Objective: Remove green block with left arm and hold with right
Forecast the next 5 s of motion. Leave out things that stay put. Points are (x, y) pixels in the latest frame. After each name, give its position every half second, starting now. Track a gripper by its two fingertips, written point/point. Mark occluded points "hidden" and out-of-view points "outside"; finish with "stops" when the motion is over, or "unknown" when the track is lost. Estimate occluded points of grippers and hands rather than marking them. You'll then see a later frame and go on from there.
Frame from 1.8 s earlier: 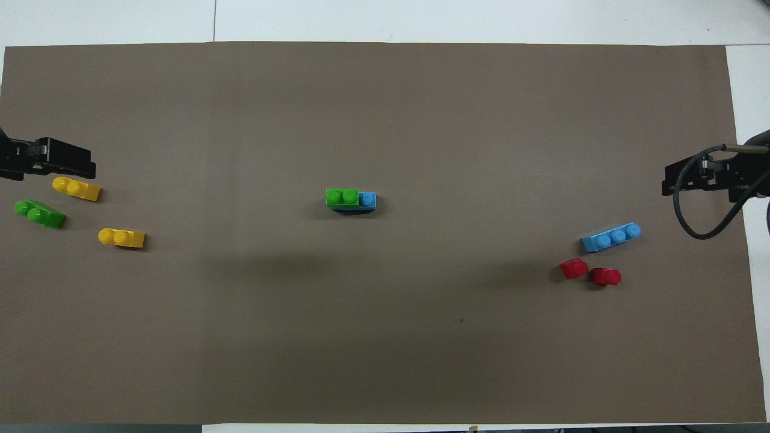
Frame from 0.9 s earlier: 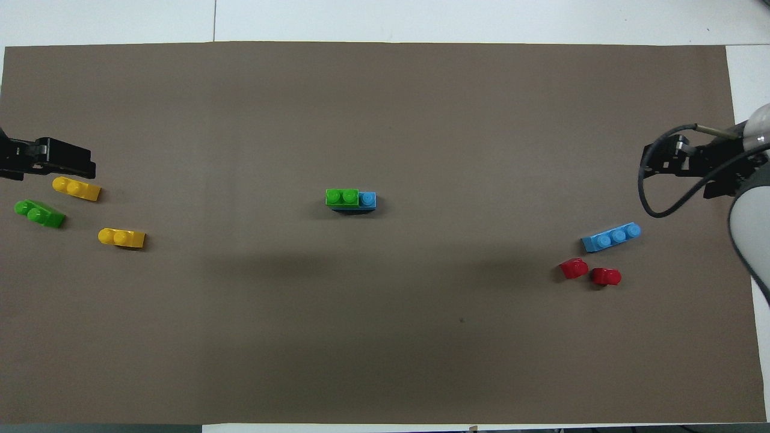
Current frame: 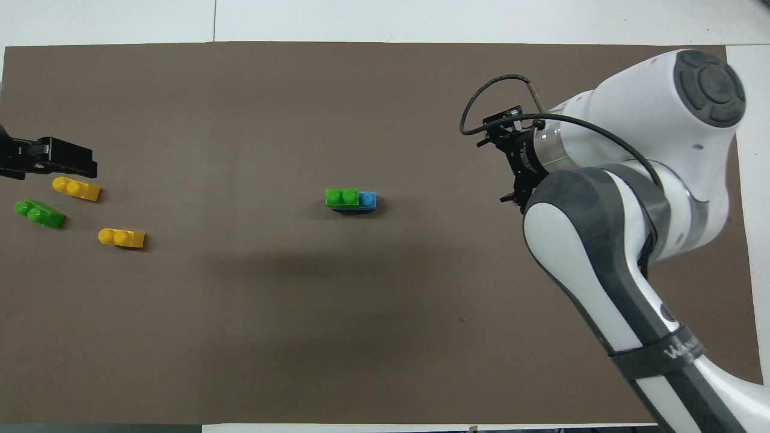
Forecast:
robot's left gripper: (87, 168)/(20, 170) (104, 167)/(41, 170) (160, 175)/(103, 192) (224, 171)/(183, 210) (262, 178)/(237, 227) (285, 194)/(273, 247) (318, 196)/(319, 247) (331, 189)/(336, 235) (333, 177)/(339, 222) (332, 178)/(338, 222) (329, 176)/(333, 219)
robot's right gripper: (503, 195)/(481, 146) (448, 215)/(434, 169) (411, 205)/(407, 160) (394, 212)/(391, 168) (383, 217)/(380, 174) (379, 227)/(377, 187) (380, 225)/(379, 187) (379, 224)/(377, 186) (376, 226)/(374, 191) (375, 216)/(375, 201) (375, 216)/(375, 201)

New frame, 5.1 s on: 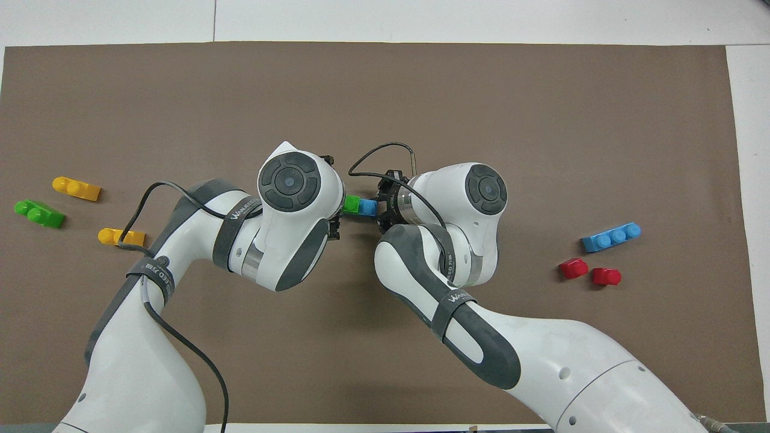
green block: (344, 203) (344, 201) (344, 199) (310, 186) (245, 171) (186, 167) (163, 169) (155, 171) stops
long blue block: (355, 207) (356, 205) (356, 204) (364, 190) (440, 161) (527, 162) (553, 187) (552, 197) stops
robot's left gripper: (329, 176)/(333, 220) (333, 185)/(335, 209) (335, 190)/(335, 206) (306, 174)/(306, 192) (234, 156)/(232, 174) (173, 154)/(168, 171) (162, 153)/(155, 167) (149, 156)/(142, 170) (144, 158)/(138, 172) (148, 148)/(133, 179) (137, 124)/(117, 162)
robot's right gripper: (375, 216)/(375, 201) (376, 215)/(375, 200) (377, 213)/(376, 198) (380, 210)/(380, 195) (445, 161)/(445, 145) (572, 172)/(570, 156) (568, 199)/(565, 185) (570, 201)/(565, 186) (571, 202)/(566, 188) (579, 209)/(570, 184) (622, 189)/(602, 148)

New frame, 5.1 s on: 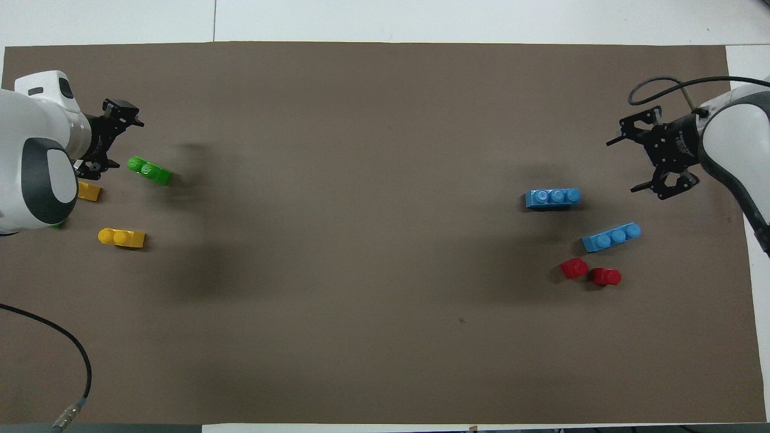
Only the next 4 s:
robot's left gripper: (135, 122)/(113, 160) (117, 130)/(77, 161) (88, 144)/(32, 160) (70, 170)/(3, 179) (69, 185)/(1, 191) (69, 186)/(1, 191) (74, 186)/(6, 190) stops
robot's right gripper: (631, 187)/(609, 145) (671, 190)/(622, 162) (696, 200)/(632, 187) (712, 196)/(648, 188) (712, 196)/(648, 189) (714, 195)/(650, 190) stops

